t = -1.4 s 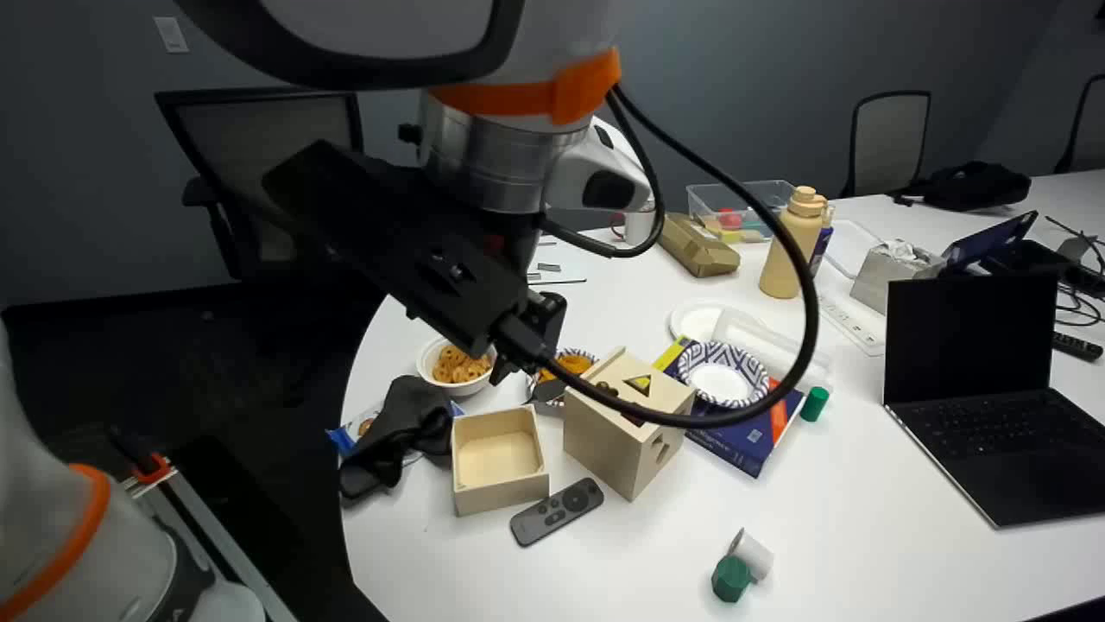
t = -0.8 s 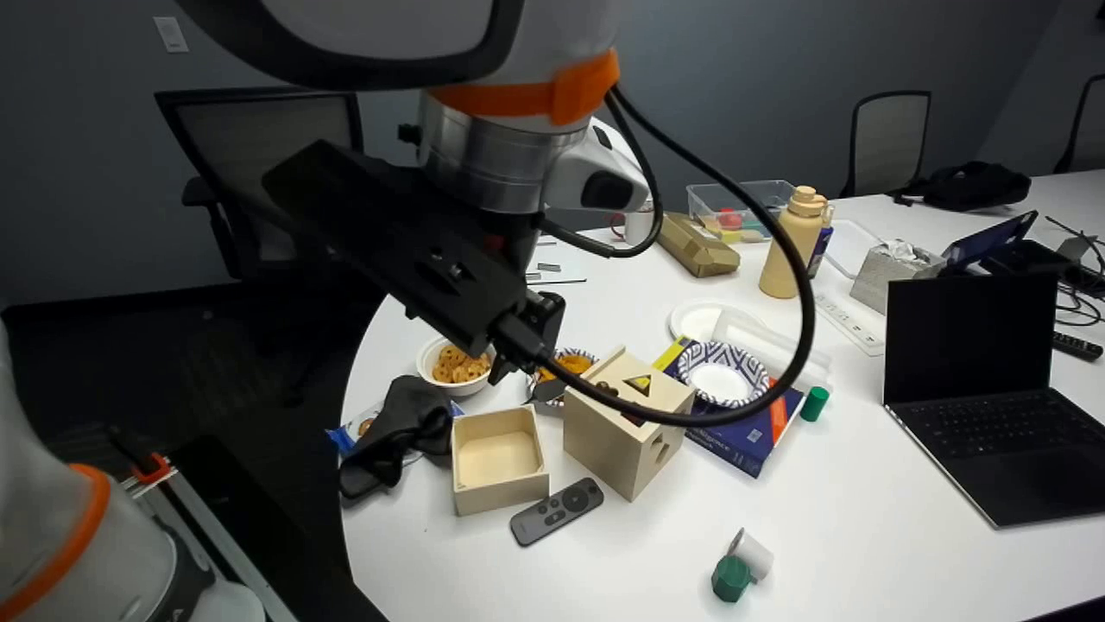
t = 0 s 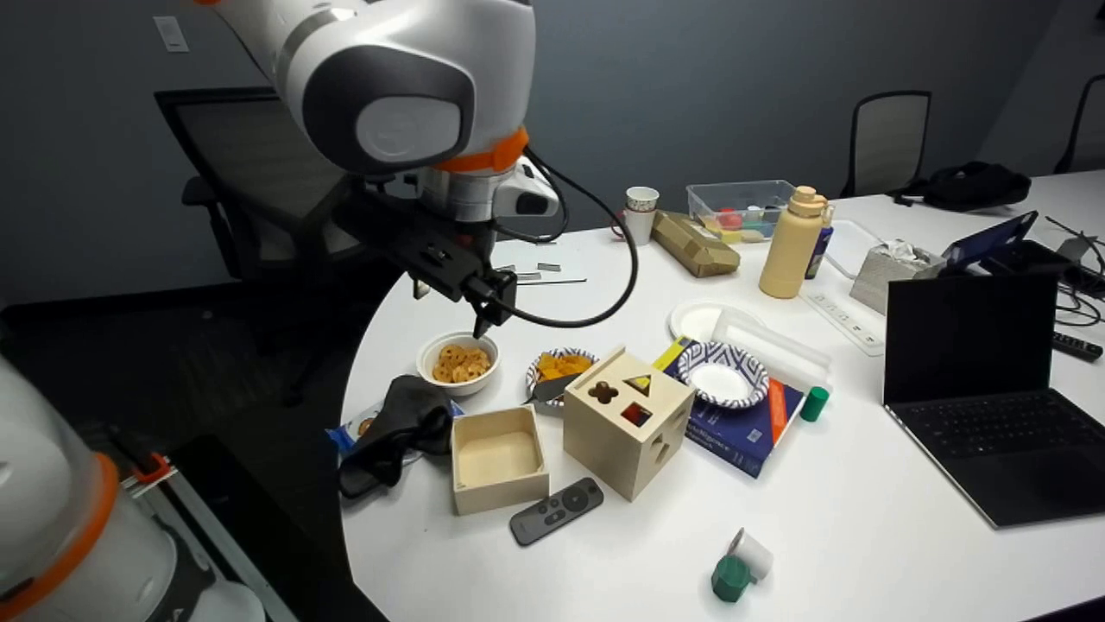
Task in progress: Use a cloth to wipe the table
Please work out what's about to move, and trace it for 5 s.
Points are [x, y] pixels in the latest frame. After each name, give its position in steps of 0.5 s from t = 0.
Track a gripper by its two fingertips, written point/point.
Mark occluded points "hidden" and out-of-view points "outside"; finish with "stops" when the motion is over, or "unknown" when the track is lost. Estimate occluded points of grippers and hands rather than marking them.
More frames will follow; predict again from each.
black cloth: [397, 434] [397, 434] [397, 434] [397, 434] [397, 434] [395, 437] [406, 428] [435, 414] [504, 396] [527, 386] [542, 396]
gripper: [478, 334]/[423, 299] [415, 372]/[370, 340] [402, 409]/[362, 378] [410, 429]/[372, 400] [416, 438]/[382, 413] [411, 435]/[398, 426] [407, 417]/[403, 415] [438, 400]/[434, 398] [501, 388]/[498, 386] [531, 382]/[528, 379] [547, 397]/[544, 394]

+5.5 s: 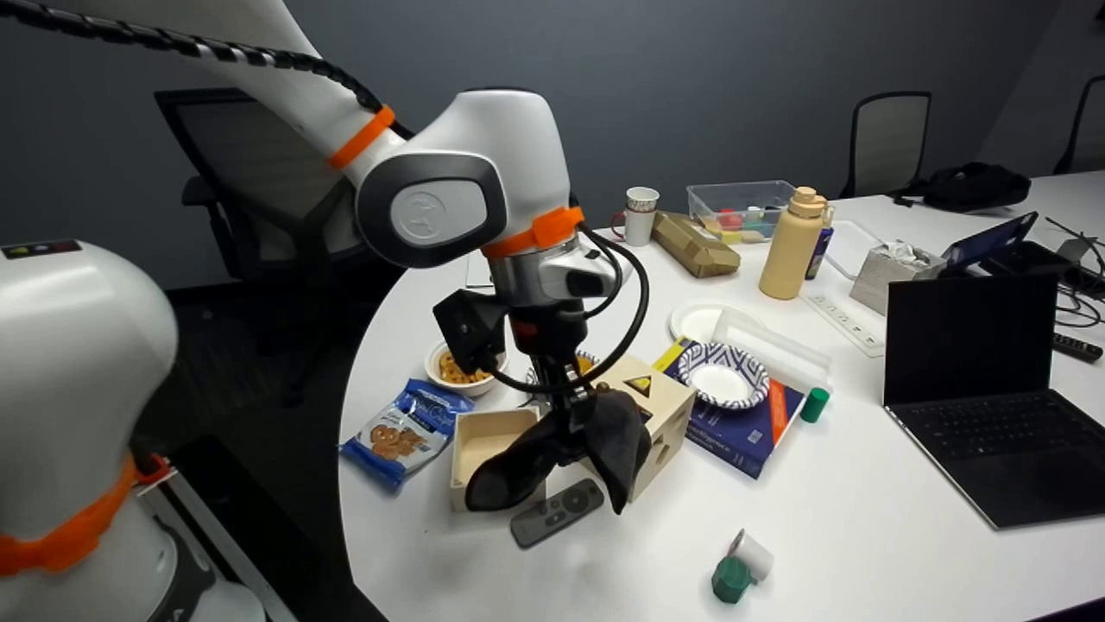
black cloth: [572, 446] [581, 506] [577, 523] [572, 536] [584, 563] [601, 568] [604, 553] [585, 564] [593, 573] [602, 568] [591, 546]
gripper: [571, 446]/[568, 442] [583, 498]/[580, 493] [570, 511]/[568, 505] [579, 517]/[577, 511] [591, 576]/[589, 569] [615, 561]/[613, 555] [618, 545]/[616, 538] [596, 555]/[595, 549] [596, 576]/[595, 569] [625, 569]/[624, 563] [604, 536]/[603, 530]

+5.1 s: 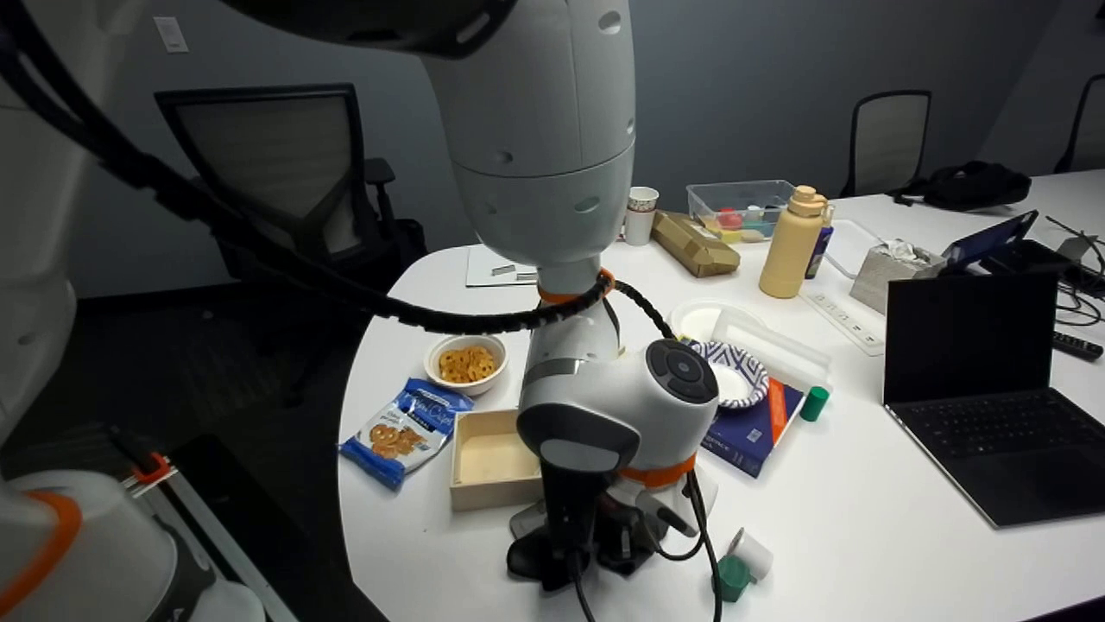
black cloth: [587, 544] [568, 588] [596, 612] [605, 572] [563, 565] [557, 586] [568, 613] [590, 592] [587, 556] [561, 556] [541, 511]
gripper: [599, 538]/[598, 532] [566, 592]/[565, 584] outside/[607, 616] [623, 562]/[622, 555] [579, 545]/[578, 538] [548, 592]/[547, 585] [578, 614]/[577, 606] [600, 585]/[599, 578] [593, 551]/[591, 544] [568, 559]/[567, 553] [556, 504]/[553, 498]

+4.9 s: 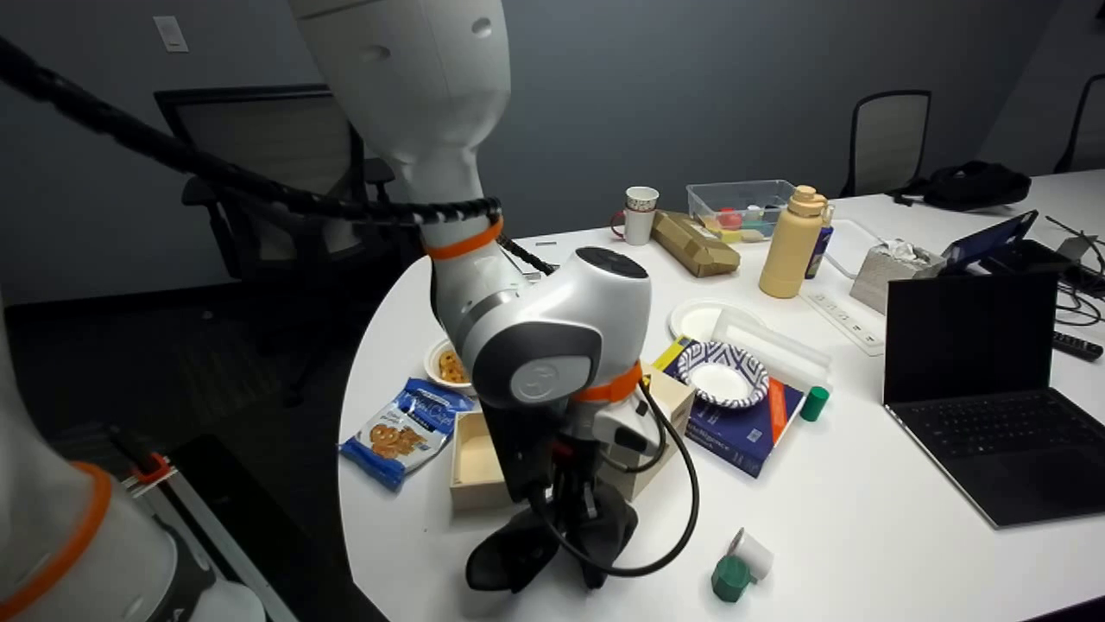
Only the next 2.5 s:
black cloth: [556, 536] [498, 444] [443, 389] [410, 386] [402, 397] [404, 408]
gripper: [562, 528]/[560, 522] [511, 429]/[508, 425] [434, 370]/[430, 367] [397, 367]/[392, 365] [388, 384]/[382, 383] [399, 391]/[393, 390]

